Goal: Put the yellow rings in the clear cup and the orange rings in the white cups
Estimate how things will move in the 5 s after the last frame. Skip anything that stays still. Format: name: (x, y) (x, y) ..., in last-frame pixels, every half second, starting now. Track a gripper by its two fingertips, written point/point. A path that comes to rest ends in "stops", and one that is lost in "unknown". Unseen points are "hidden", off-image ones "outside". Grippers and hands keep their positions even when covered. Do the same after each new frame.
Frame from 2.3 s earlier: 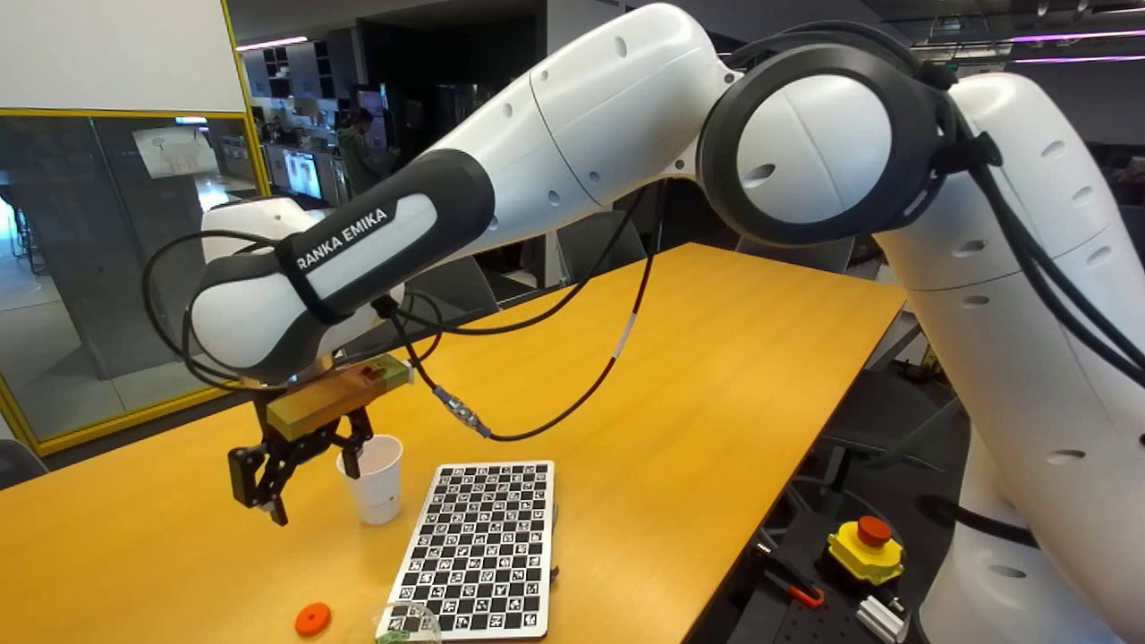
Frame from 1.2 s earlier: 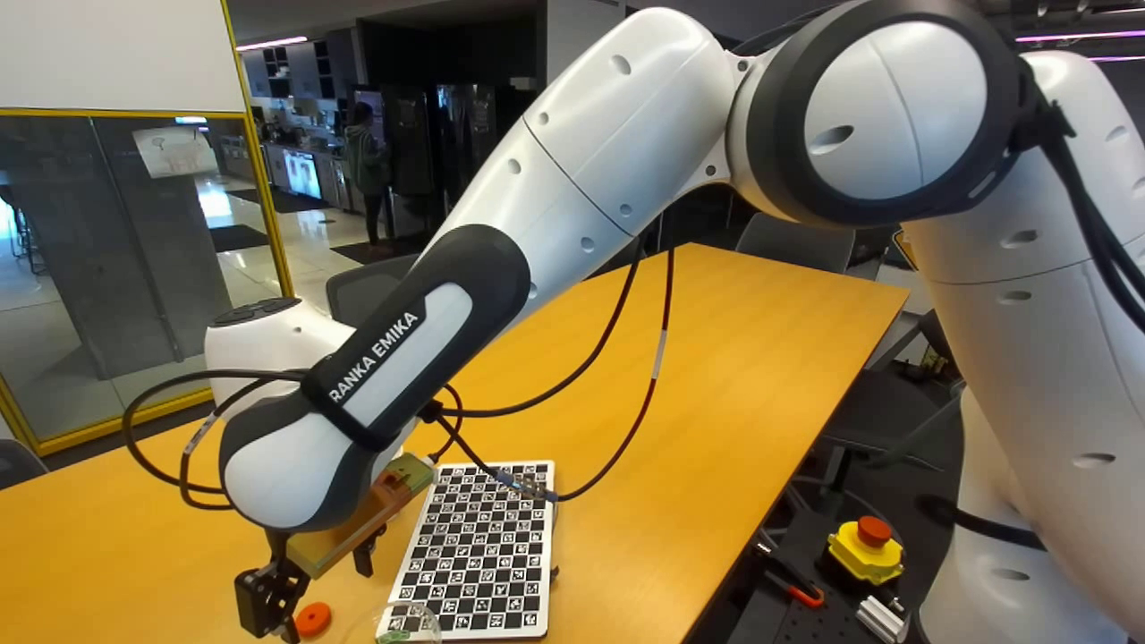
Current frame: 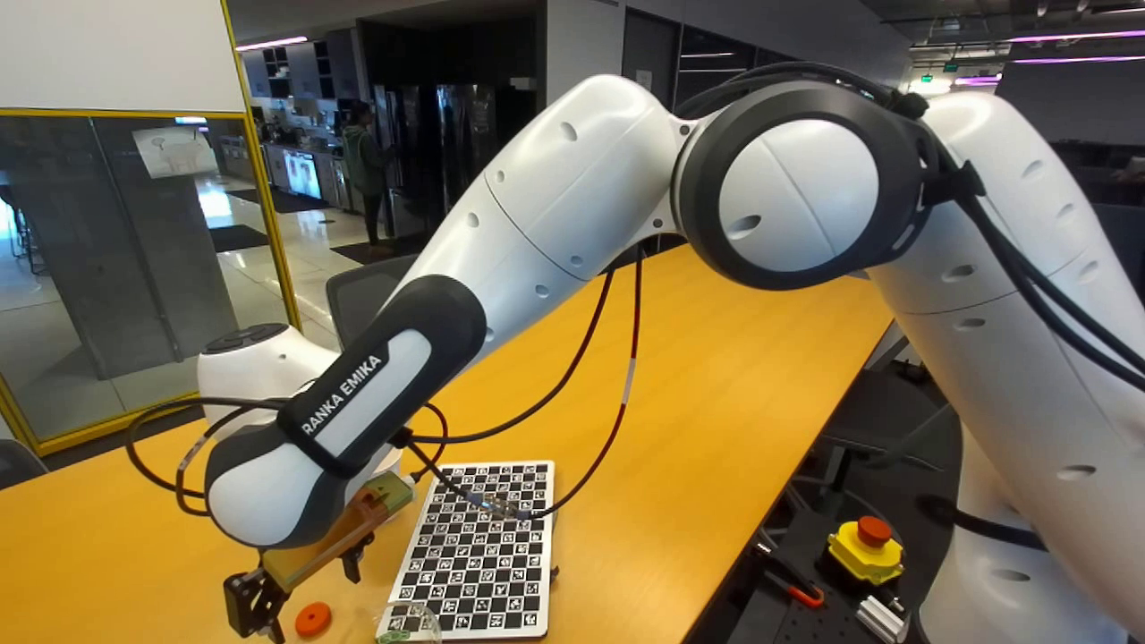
orange ring: (313, 619) (313, 619) (313, 619) (316, 614) (312, 552) (308, 490) hidden hidden hidden hidden hidden
gripper: (351, 578)/(282, 635) (354, 585)/(285, 641) (349, 590)/(291, 637) (337, 604)/(306, 629) (330, 567)/(300, 590) (330, 481)/(299, 500) (367, 449)/(339, 465) (382, 447)/(356, 462) (389, 436)/(348, 460) (397, 418)/(340, 449) (416, 421)/(359, 458)

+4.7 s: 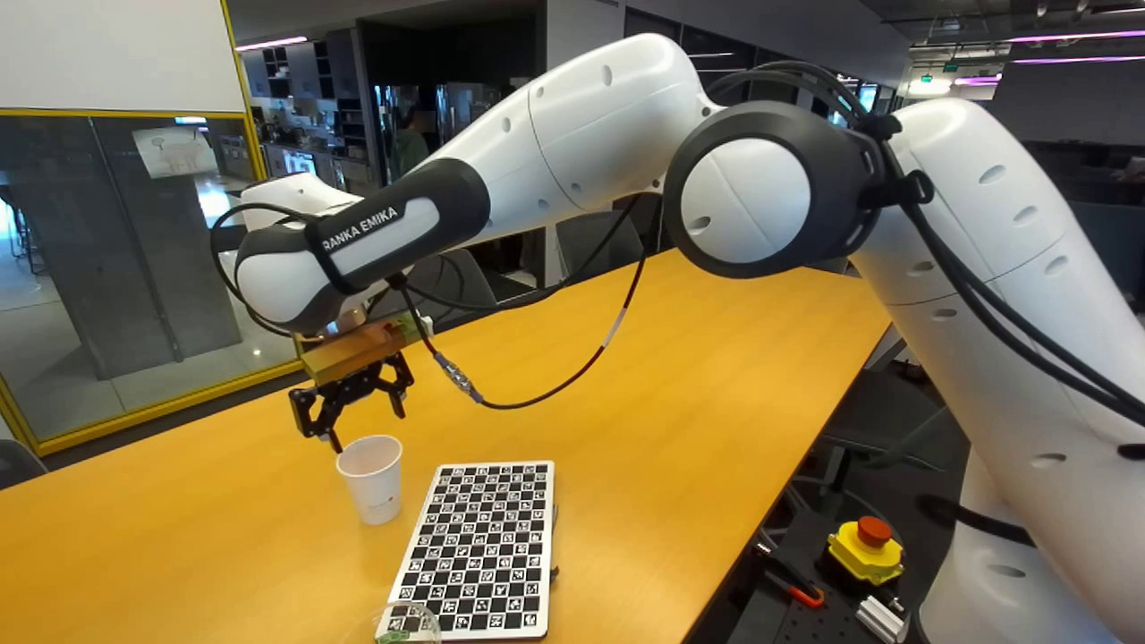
gripper: (400, 415)/(343, 447) (428, 426)/(372, 464) (468, 449)/(417, 487) (541, 506)/(498, 556) (564, 543)/(529, 606) (544, 582)/outside (524, 591)/outside (523, 591)/outside (520, 564)/(483, 634) (519, 557)/(473, 618) (535, 597)/outside

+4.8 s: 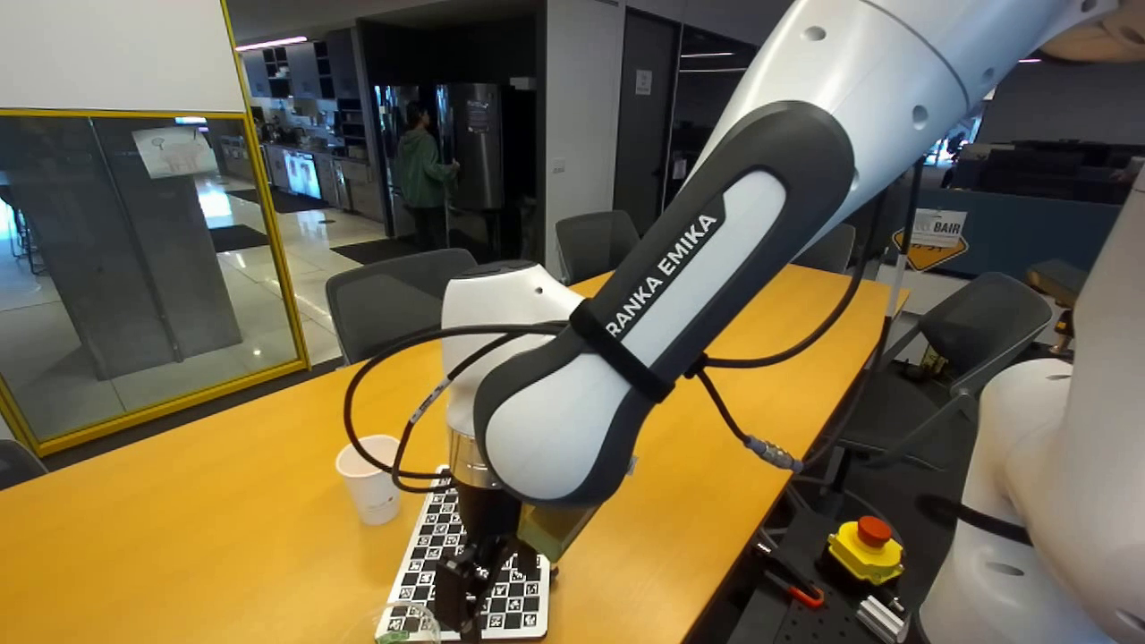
orange ring: hidden hidden hidden hidden hidden hidden hidden hidden hidden (487, 582) (440, 512)
gripper: (524, 573)/(473, 636) (554, 642)/outside outside outside outside outside outside outside outside (500, 568)/(472, 593) (452, 470)/(424, 489)

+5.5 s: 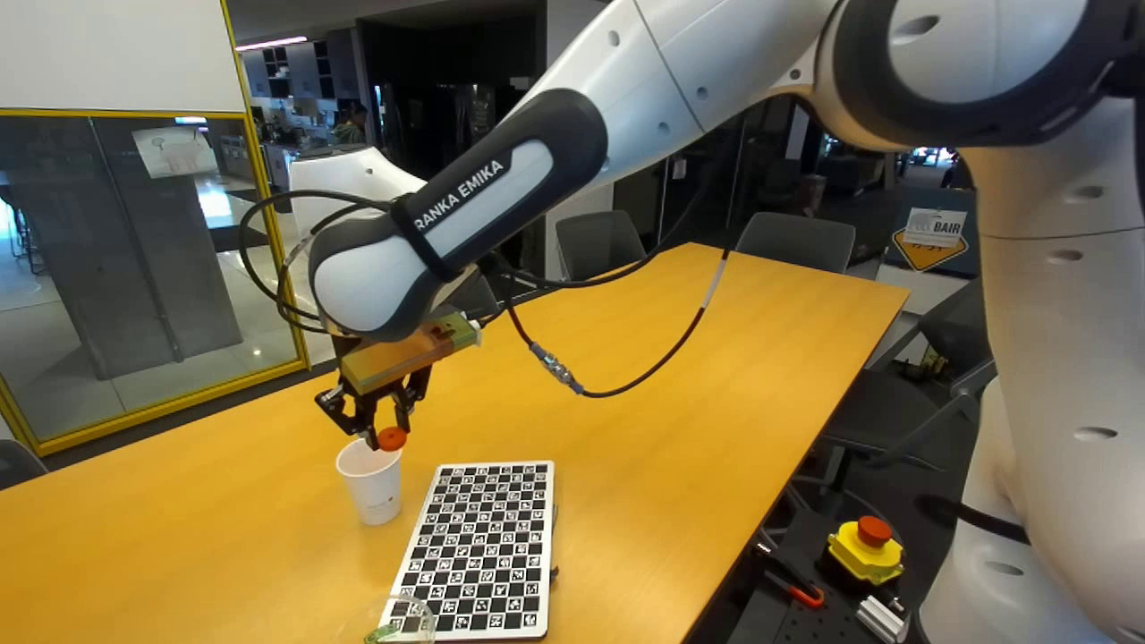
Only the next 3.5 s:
orange ring: (390, 438) (372, 443) (363, 451) hidden hidden hidden hidden hidden
gripper: (403, 428)/(375, 443) (384, 435)/(358, 449) (379, 435)/(350, 450) (396, 409)/(339, 437) (449, 375)/(395, 403) (535, 376)/(489, 407) (617, 370)/(579, 401) (696, 374)/(667, 403)

